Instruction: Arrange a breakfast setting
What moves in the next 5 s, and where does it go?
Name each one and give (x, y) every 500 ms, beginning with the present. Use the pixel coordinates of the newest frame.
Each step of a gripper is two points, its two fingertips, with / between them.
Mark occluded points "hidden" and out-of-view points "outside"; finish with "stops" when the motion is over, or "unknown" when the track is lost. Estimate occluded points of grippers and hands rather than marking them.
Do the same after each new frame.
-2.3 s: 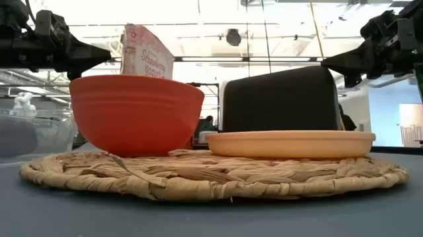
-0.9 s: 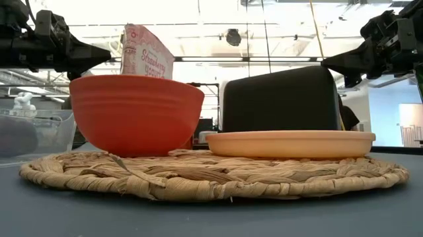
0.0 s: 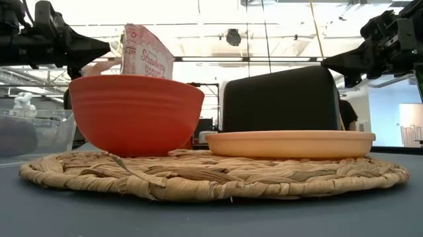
robot's left gripper: (111, 50)/(110, 47) (112, 53)/(110, 45) (113, 58)/(109, 38) (109, 39)/(103, 18) (106, 32)/(101, 12) (113, 34)/(109, 15) (119, 43)/(121, 30) (123, 50)/(125, 39) (122, 51)/(126, 38) (123, 52)/(125, 36) (125, 70)/(134, 60)

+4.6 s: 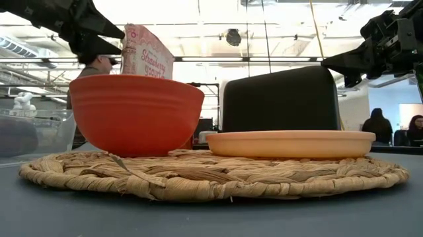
pink strawberry yogurt cereal box: (146, 90) (146, 90) (146, 90) (150, 89) (148, 90) (149, 90) (149, 91) (149, 92) (149, 92) (146, 73) (145, 46)
robot's left gripper: (123, 52)/(126, 37) (126, 75)/(137, 66) (130, 98)/(146, 96) (128, 106)/(147, 103) (131, 104)/(149, 101) (127, 100)/(146, 99) (129, 100)/(141, 100) (133, 100)/(137, 100) (135, 99)/(136, 99) (134, 79)/(134, 79) (130, 54)/(130, 54)
robot's right gripper: (324, 69)/(324, 69) (324, 69)/(324, 69) (324, 69)/(324, 69) (324, 69)/(324, 69) (324, 69)/(324, 69) (324, 69)/(324, 69) (324, 69)/(324, 69) (324, 69)/(324, 69) (324, 69)/(324, 69) (324, 69)/(324, 69) (324, 50)/(323, 50)

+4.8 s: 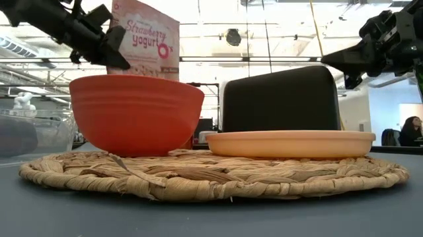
pink strawberry yogurt cereal box: (143, 57) (147, 30) (155, 19) (163, 9) (176, 0) (184, 0) stops
robot's left gripper: (130, 65)/(130, 65) (133, 39)/(133, 39) (137, 30)/(137, 30) (147, 15)/(147, 15) outside outside outside outside stops
robot's right gripper: (324, 64)/(324, 64) (328, 29)/(324, 36) (335, 6)/(323, 30) outside/(318, 24) (298, 3)/(292, 26) (281, 4)/(276, 27) outside/(242, 21) outside/(220, 17) outside/(210, 4) outside/(196, 1) outside

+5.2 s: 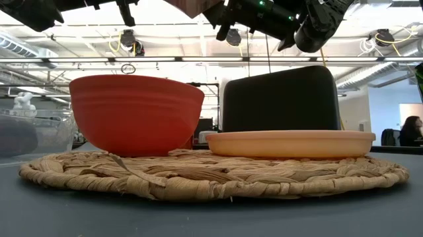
pink strawberry yogurt cereal box: (186, 0) (187, 0) (194, 0) (226, 0) (257, 0) (266, 0) (253, 2) (248, 11) (251, 14) (249, 6) (244, 12)
robot's left gripper: outside outside outside (168, 3)/outside (170, 35)/(170, 21) (169, 40)/(170, 26) (167, 47)/(169, 34) stops
robot's right gripper: outside outside outside outside outside outside/(297, 15) outside/(304, 15) (325, 4)/(306, 23) (333, 9)/(313, 28) outside/(310, 8) outside/(312, 16)

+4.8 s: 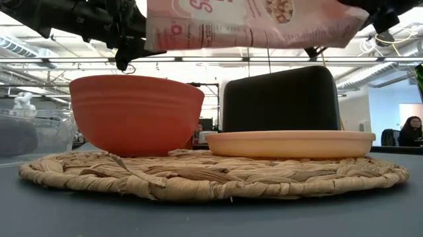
pink strawberry yogurt cereal box: (248, 7) (238, 19) (232, 20) (229, 13) (226, 15) (221, 15) (217, 12) (215, 19) (212, 26) (209, 25) (209, 17)
robot's left gripper: (167, 49)/(168, 36) (167, 49)/(168, 36) (167, 49)/(168, 36) (167, 49)/(168, 36) (164, 58)/(166, 46) (152, 82)/(154, 74) (145, 90)/(147, 83) (145, 90)/(146, 83) (145, 90)/(146, 83) (141, 93)/(142, 87) (116, 77)/(111, 63)
robot's right gripper: outside/(314, 16) outside/(310, 5) (315, 8)/(297, 26) outside/(294, 9) (312, 1)/(294, 20) outside/(294, 15) outside/(286, 16) outside/(283, 17) outside/(285, 16) outside/(282, 16) outside/(281, 6)

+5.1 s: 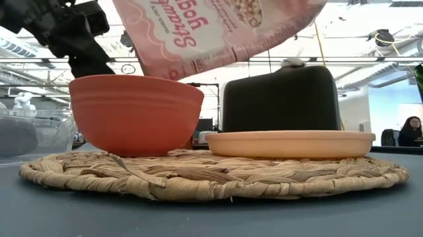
pink strawberry yogurt cereal box: (209, 15) (204, 10) (203, 9) (200, 8) (199, 10) (198, 14) (198, 17) (198, 15) (198, 13) (198, 12) (197, 9)
robot's left gripper: (115, 74)/(109, 59) (124, 48)/(115, 33) (129, 29)/(118, 11) (137, 8)/outside (137, 18)/(137, 18) (125, 29)/(125, 29) (126, 20)/(126, 19) (129, 19)/(129, 19) (132, 18)/(132, 18) (132, 16)/(132, 15) (133, 16)/(132, 14)
robot's right gripper: outside/(281, 6) outside/(276, 1) outside/(276, 1) outside outside/(275, 1) outside outside/(271, 0) outside outside/(270, 3) outside outside

